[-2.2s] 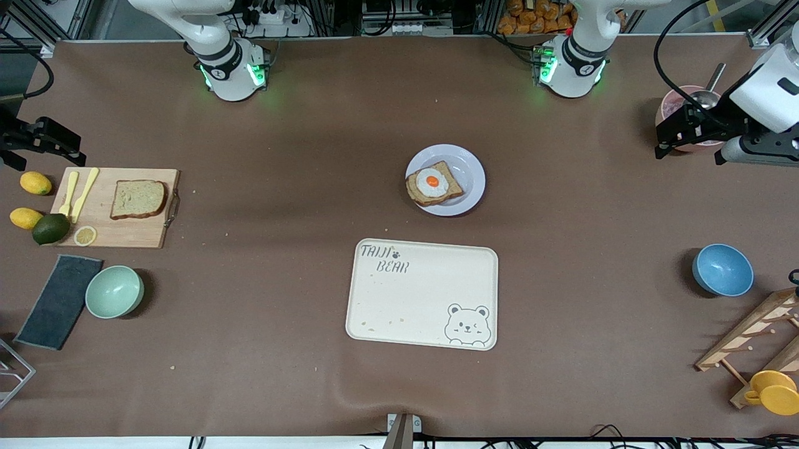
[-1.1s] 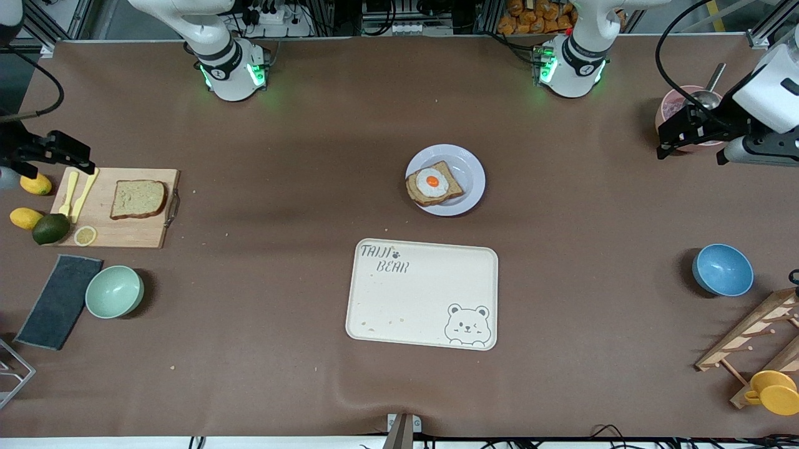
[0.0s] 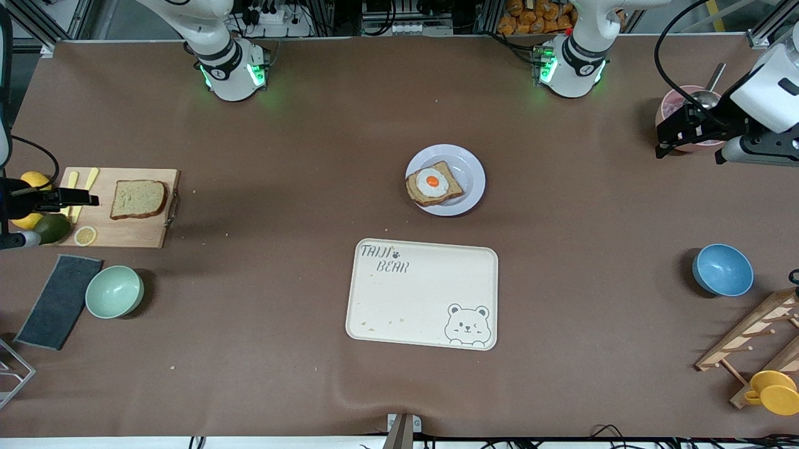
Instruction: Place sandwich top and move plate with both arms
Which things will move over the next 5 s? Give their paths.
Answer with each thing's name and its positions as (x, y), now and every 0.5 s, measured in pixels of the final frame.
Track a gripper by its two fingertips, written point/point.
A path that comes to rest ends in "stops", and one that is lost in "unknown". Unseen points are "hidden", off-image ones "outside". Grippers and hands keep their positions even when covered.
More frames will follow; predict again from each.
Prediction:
plain bread slice: (139, 200) (139, 200) (139, 200) (139, 200) (140, 198) (141, 196) (155, 197) (212, 211) (270, 224) (328, 223) (393, 198)
robot's right gripper: (60, 207)/(96, 201) (71, 214)/(98, 204) (93, 216)/(111, 207) (104, 207)/(117, 201) (115, 205)/(117, 204) (117, 204)/(118, 203) (119, 201)/(120, 201) (172, 206)/(173, 206) (233, 219)/(234, 219) (301, 234)/(302, 234) (370, 198)/(372, 198)

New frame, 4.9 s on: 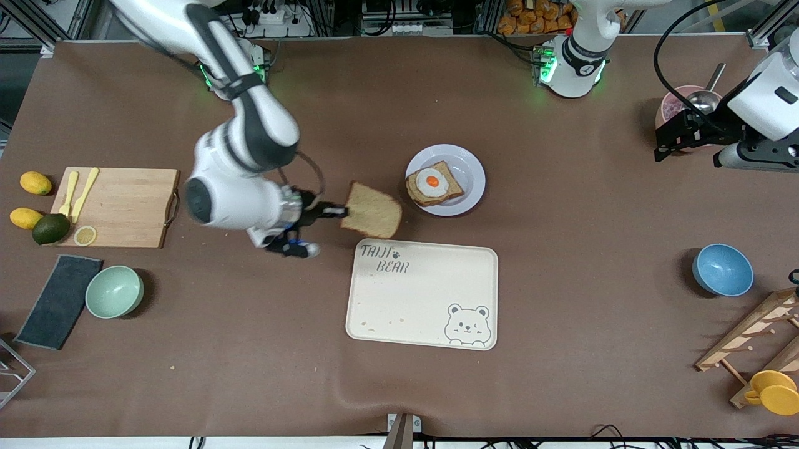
plain bread slice: (372, 211) (416, 182) (426, 178) (432, 178) (439, 178) stops
robot's left gripper: (658, 157)/(712, 162) (657, 158)/(711, 163) (656, 159)/(709, 164) (656, 160)/(709, 164) (656, 160)/(709, 164) (656, 160)/(709, 164) (655, 161)/(708, 165) (654, 161)/(707, 166) (628, 167)/(674, 175) (567, 197)/(598, 204) (533, 194)/(554, 203)
robot's right gripper: (344, 212)/(346, 212) (393, 178)/(395, 178) (412, 169)/(414, 169) (415, 170)/(416, 170) (413, 171)/(423, 173) (390, 163)/(419, 171) (289, 175)/(322, 187) (201, 208)/(233, 206) (162, 218)/(198, 214) (89, 231)/(131, 227) (50, 238)/(100, 232)

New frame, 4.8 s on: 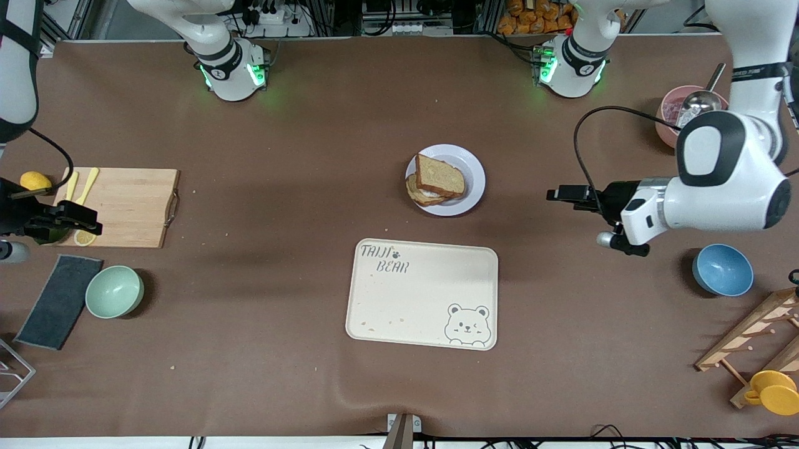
plain bread slice: (439, 176) (439, 176) (439, 176) (439, 176) (439, 176) (439, 176) (437, 176) (435, 183) (440, 198) (449, 219) (458, 251)
white round plate: (446, 180) (446, 180) (446, 180) (446, 180) (446, 180) (445, 179) (443, 178) (441, 185) (446, 198) (455, 217) (463, 247)
bread slice with fried egg: (434, 183) (434, 183) (434, 183) (434, 183) (434, 183) (434, 183) (432, 185) (430, 193) (435, 208) (444, 229) (452, 262)
robot's left gripper: (548, 195)/(573, 204) (508, 189)/(526, 198) (490, 183)/(504, 194) (480, 184)/(492, 195) (474, 184)/(485, 196) (464, 181)/(474, 193) (464, 183)/(467, 186) (465, 189)/(466, 190) (474, 202)/(474, 203) (481, 217)/(482, 217) (496, 250)/(496, 251)
robot's right gripper: (50, 235)/(99, 230) (43, 242)/(94, 236) (18, 215)/(72, 210) (36, 188)/(88, 184) stops

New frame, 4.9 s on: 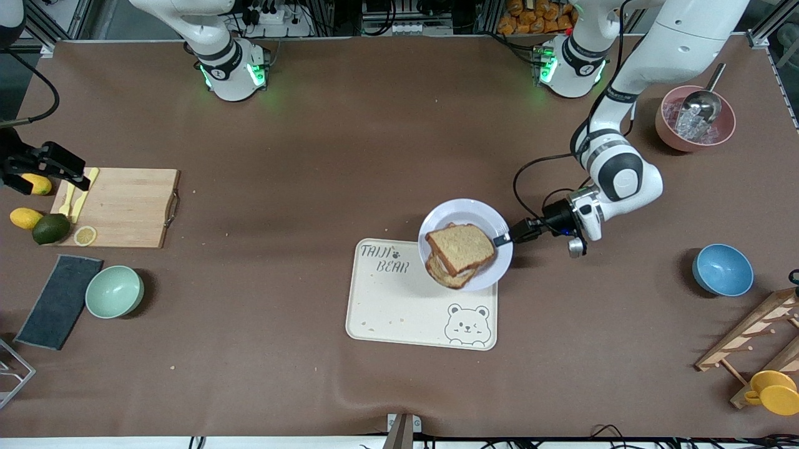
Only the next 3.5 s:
plain bread slice: (461, 248) (436, 275) (420, 292) stops
white round plate: (466, 244) (441, 271) (425, 288) stops
bread slice with fried egg: (454, 259) (433, 286) (418, 304) stops
robot's left gripper: (495, 245)/(496, 245) (475, 277)/(476, 277) (450, 281)/(451, 281) (452, 285)/(459, 284) (479, 298)/(497, 299) (523, 313)/(546, 317) (570, 302)/(600, 308) (627, 247)/(668, 254)

